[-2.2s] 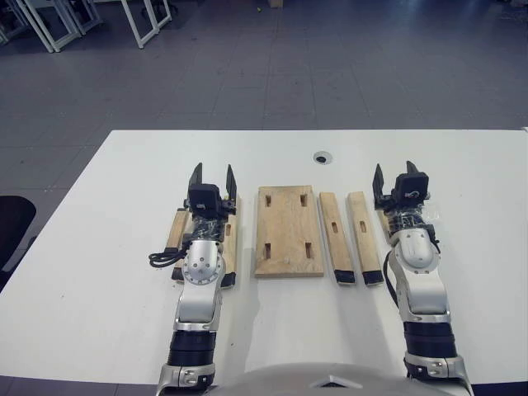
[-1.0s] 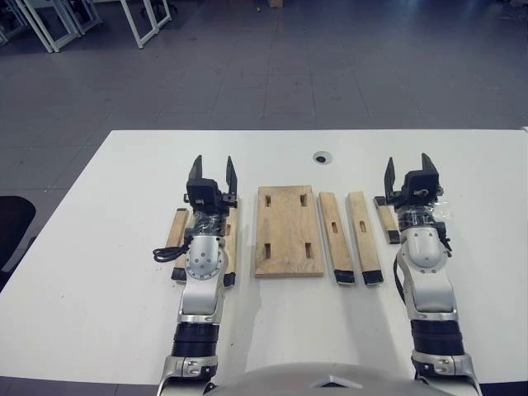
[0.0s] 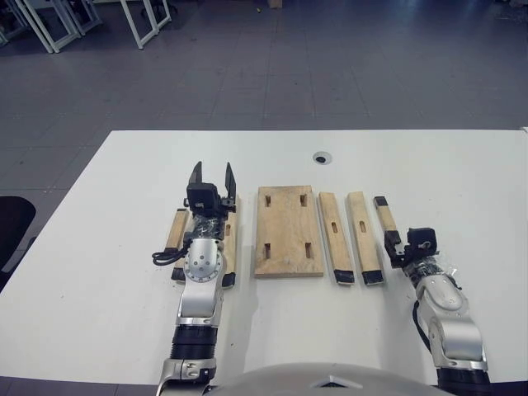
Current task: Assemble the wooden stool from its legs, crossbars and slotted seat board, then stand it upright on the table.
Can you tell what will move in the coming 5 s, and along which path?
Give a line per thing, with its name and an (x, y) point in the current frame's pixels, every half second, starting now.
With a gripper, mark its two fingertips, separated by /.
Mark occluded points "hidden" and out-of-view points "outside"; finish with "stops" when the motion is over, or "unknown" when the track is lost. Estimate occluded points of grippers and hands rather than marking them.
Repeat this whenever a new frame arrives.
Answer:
short wooden crossbar: (387, 219) (355, 201) (323, 183) (299, 189) (263, 196) (217, 191) (179, 191) (176, 205) (177, 209) (181, 205) (185, 201)
left gripper: (200, 162)/(229, 163) (240, 172)/(258, 171) (279, 182)/(288, 180) (288, 180)/(296, 177) (255, 176)/(264, 173) (209, 174)/(217, 172) (172, 175)/(178, 174) (169, 190)/(175, 189) (157, 170)/(165, 169) (139, 127)/(153, 127) (121, 84)/(140, 84)
right gripper: (386, 232)/(410, 231) (359, 219)/(378, 215) (332, 206)/(345, 199) (313, 212)/(323, 203) (311, 225)/(322, 212) (319, 233)/(333, 217) (325, 240)/(342, 221) (325, 242)/(342, 222) stops

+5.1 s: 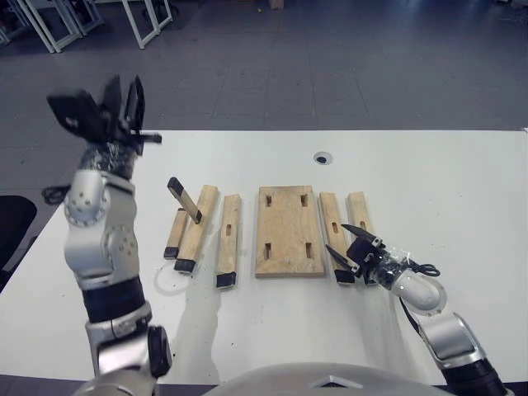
short wooden crossbar: (186, 200) (184, 196) (183, 192) (183, 192) (186, 193) (183, 194) (187, 194) (192, 193) (194, 190) (188, 177) (154, 118)
short wooden crossbar: (176, 233) (176, 233) (176, 233) (176, 233) (176, 233) (176, 233) (176, 233) (163, 239) (151, 244) (146, 246) (146, 246)
slotted wooden leg: (197, 228) (196, 223) (196, 219) (196, 219) (196, 220) (196, 221) (196, 222) (199, 220) (201, 218) (198, 206) (178, 151)
left gripper: (117, 75)/(137, 76) (141, 92)/(159, 92) (163, 117)/(179, 117) (135, 55)/(150, 55) (143, 76)/(157, 76) (146, 121)/(167, 123) (157, 192)/(183, 195) (179, 243)/(201, 243) (183, 241)/(202, 241) (182, 229)/(200, 230) (165, 183)/(187, 182)
right gripper: (326, 245)/(341, 224) (325, 245)/(341, 226) (326, 245)/(342, 226) (328, 245)/(343, 225) (328, 244)/(344, 225) (329, 244)/(346, 226) (331, 245)/(347, 227) (332, 246)/(348, 228) (332, 247)/(348, 229) (332, 243)/(349, 225) (335, 224)/(355, 209)

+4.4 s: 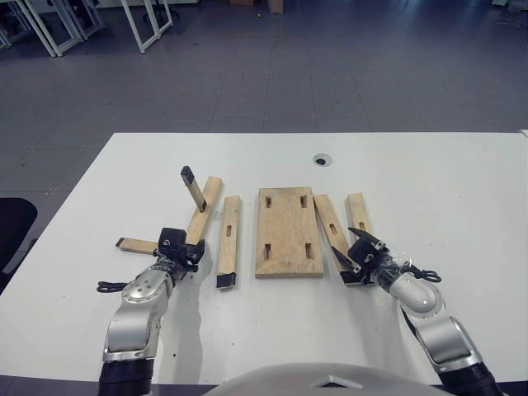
slotted wooden seat board: (288, 231) (288, 231) (288, 231) (288, 231) (288, 231) (288, 231) (288, 231) (285, 237) (276, 251) (271, 257) (267, 264)
short wooden crossbar: (195, 189) (161, 129) (210, 109) (272, 111) (290, 110) (300, 107) (328, 115) (348, 136) (327, 148) (324, 165) (321, 181)
slotted wooden leg: (202, 217) (182, 162) (247, 139) (319, 141) (338, 144) (344, 146) (362, 153) (378, 161) (365, 167) (360, 182) (355, 198)
left gripper: (185, 238)/(203, 239) (168, 192)/(189, 192) (221, 184)/(235, 184) (270, 199)/(281, 200) (277, 204)/(289, 208) (265, 185)/(275, 188) (249, 188)/(259, 193) (250, 239)/(264, 256) (241, 254)/(251, 272) (236, 245)/(244, 263) (231, 236)/(238, 254)
right gripper: (332, 247)/(348, 229) (335, 228)/(354, 213) (322, 192)/(335, 185) (308, 161)/(306, 165) (302, 161)/(303, 164) (305, 167)/(310, 168) (324, 168)/(326, 170) (339, 179)/(347, 176) (328, 193)/(339, 183) (325, 207)/(337, 197) (323, 221)/(335, 212)

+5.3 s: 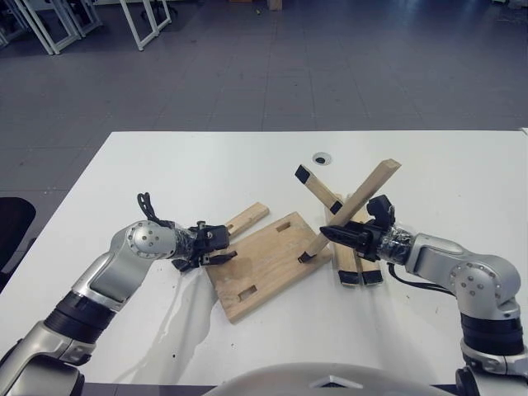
slotted wooden seat board: (266, 265) (270, 261) (299, 236) (299, 236) (299, 236) (297, 236) (296, 236) (295, 236) (298, 237) (312, 244) (332, 252)
short wooden crossbar: (320, 190) (304, 192) (326, 170) (327, 169) (327, 169) (327, 169) (325, 168) (325, 168) (326, 169) (334, 172) (352, 177)
slotted wooden leg: (350, 210) (337, 208) (359, 181) (360, 181) (361, 180) (359, 181) (359, 179) (359, 179) (359, 180) (371, 179) (391, 182)
slotted wooden leg: (222, 236) (222, 236) (222, 236) (222, 236) (222, 236) (222, 236) (222, 236) (222, 236) (225, 238) (241, 249) (244, 246)
slotted wooden leg: (342, 239) (342, 239) (356, 236) (356, 236) (356, 236) (353, 236) (354, 235) (355, 235) (355, 235) (360, 236) (377, 240)
slotted wooden leg: (365, 238) (365, 238) (373, 238) (373, 238) (374, 238) (371, 238) (373, 238) (375, 238) (384, 240) (388, 241) (406, 237)
left gripper: (230, 234)/(238, 253) (233, 238)/(243, 257) (267, 231)/(276, 252) (268, 232)/(275, 249) (269, 234)/(274, 246) (267, 233)/(273, 245) (247, 206)/(260, 220) (229, 223)/(243, 239) (233, 228)/(247, 246) (251, 239)/(260, 260) (253, 236)/(264, 255)
right gripper: (319, 229)/(332, 221) (309, 229)/(322, 217) (332, 205)/(345, 191) outside outside (353, 104)/(384, 92) (402, 116)/(435, 116) (375, 237)/(403, 229) (388, 256)/(418, 242) (379, 260)/(410, 256) (396, 261)/(420, 258)

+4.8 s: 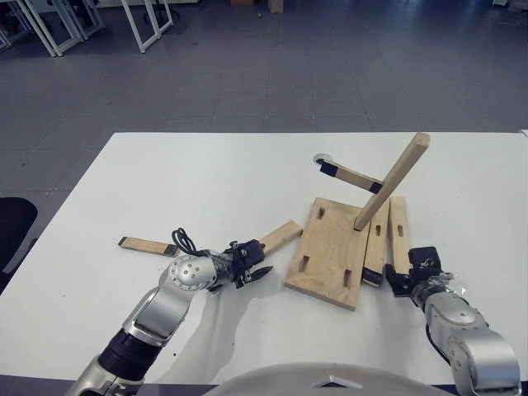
slotted wooden seat board: (332, 252) (332, 252) (345, 251) (358, 250) (368, 250) (368, 250) (368, 250) (368, 250) (368, 250) (357, 250) (340, 251)
short wooden crossbar: (352, 177) (352, 177) (352, 177) (352, 177) (352, 177) (352, 177) (352, 177) (352, 177) (352, 177) (339, 178) (317, 180)
slotted wooden leg: (391, 182) (391, 182) (390, 176) (388, 171) (387, 166) (387, 166) (387, 166) (387, 166) (387, 166) (373, 166) (350, 166)
slotted wooden leg: (254, 254) (229, 234) (226, 233) (223, 232) stops
slotted wooden leg: (377, 240) (377, 240) (387, 239) (396, 237) (404, 236) stops
slotted wooden leg: (400, 242) (416, 231) (400, 172) (384, 113) (364, 73) (329, 108) (294, 143) (260, 170) (232, 160) (229, 161) (244, 170)
left gripper: (265, 245)/(273, 267) (235, 223)/(249, 238) (266, 233)/(278, 250) (296, 243)/(308, 262) (319, 245)/(328, 266) (309, 218)/(317, 233) (300, 192)/(305, 201) (285, 168)/(289, 172) (249, 158)/(257, 160) (243, 159)/(253, 163) (257, 168)/(268, 175)
right gripper: (386, 265)/(412, 262) (410, 254)/(432, 252) (394, 205)/(418, 201) (379, 156)/(404, 151) (363, 125)/(388, 117) (346, 166)/(365, 153) (329, 206)/(343, 190) (321, 243)/(330, 222) (346, 264)/(358, 242) (347, 273)/(355, 249) (332, 273)/(333, 248)

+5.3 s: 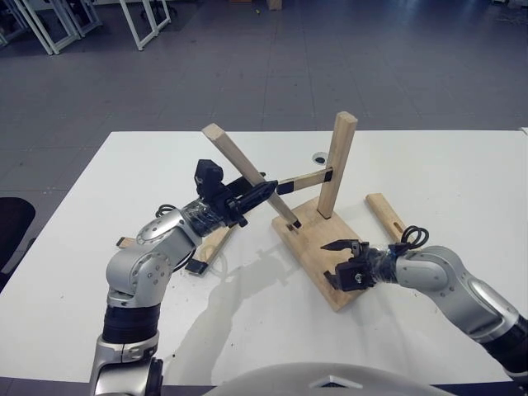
slotted wooden seat board: (329, 251) (328, 252) (328, 252) (326, 252) (324, 252) (323, 251) (322, 249) (323, 248) (329, 240) (337, 231) (336, 233)
short wooden crossbar: (304, 181) (303, 182) (303, 182) (299, 183) (295, 184) (295, 182) (297, 179) (300, 178) (305, 174) (310, 171) (311, 172)
slotted wooden leg: (337, 167) (334, 167) (334, 167) (329, 167) (324, 167) (325, 166) (326, 164) (332, 163) (337, 158) (342, 151) (344, 153)
slotted wooden leg: (252, 176) (254, 193) (258, 194) (257, 193) (256, 192) (259, 189) (263, 186) (270, 184) (278, 178) (287, 173) (289, 173)
left gripper: (265, 174)/(277, 182) (265, 190)/(277, 200) (269, 191)/(280, 200) (267, 192)/(279, 202) (266, 193)/(277, 203) (269, 190)/(280, 202) (270, 186)/(282, 199) (276, 183)/(287, 199) (283, 178)/(294, 192) (291, 173)/(302, 187) (293, 174)/(304, 188)
right gripper: (323, 273)/(320, 247) (323, 274)/(320, 249) (323, 274)/(320, 249) (323, 274)/(320, 250) (322, 274)/(320, 250) (306, 238)/(307, 212) (279, 178)/(285, 147) (283, 170)/(288, 137) (298, 168)/(303, 133) (308, 165)/(309, 123) (306, 163)/(307, 114)

